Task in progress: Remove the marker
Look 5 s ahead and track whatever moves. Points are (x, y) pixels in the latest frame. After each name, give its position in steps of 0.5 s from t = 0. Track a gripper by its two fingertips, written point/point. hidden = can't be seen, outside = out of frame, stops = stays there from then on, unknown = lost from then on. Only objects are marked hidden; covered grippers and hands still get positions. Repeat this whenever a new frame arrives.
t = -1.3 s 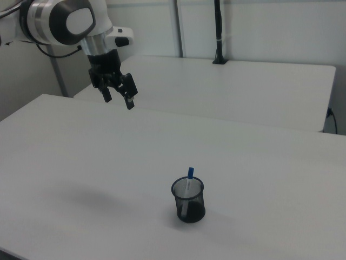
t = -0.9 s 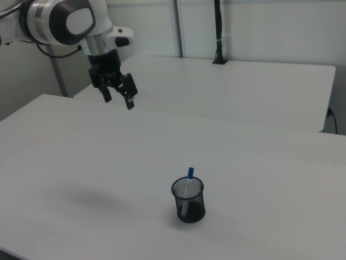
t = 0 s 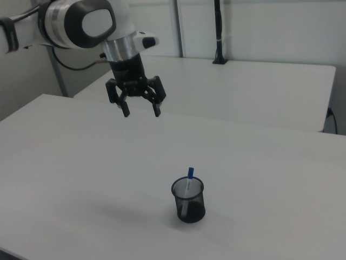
blue and white marker: (188, 192) (188, 192) (188, 192) (189, 192) (189, 192) (171, 173) (149, 150) (127, 143) (105, 173) (110, 180) (112, 180)
gripper: (158, 115)/(130, 116) (189, 153)/(161, 153) (198, 168)/(173, 168) (197, 178)/(185, 176) (194, 176)/(189, 175) (195, 155)/(191, 154) (176, 112)/(171, 111) (127, 128)/(123, 126) (114, 162)/(110, 160) (120, 169)/(117, 167) (128, 171)/(124, 170)

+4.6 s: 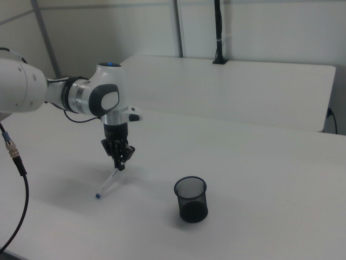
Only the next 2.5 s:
blue and white marker: (110, 180) (113, 180) (115, 180) stops
gripper: (122, 169)/(118, 168) (128, 171)/(124, 170) (132, 159)/(115, 152) (120, 126)/(102, 118) (120, 113)/(101, 104) (128, 108)/(106, 102)

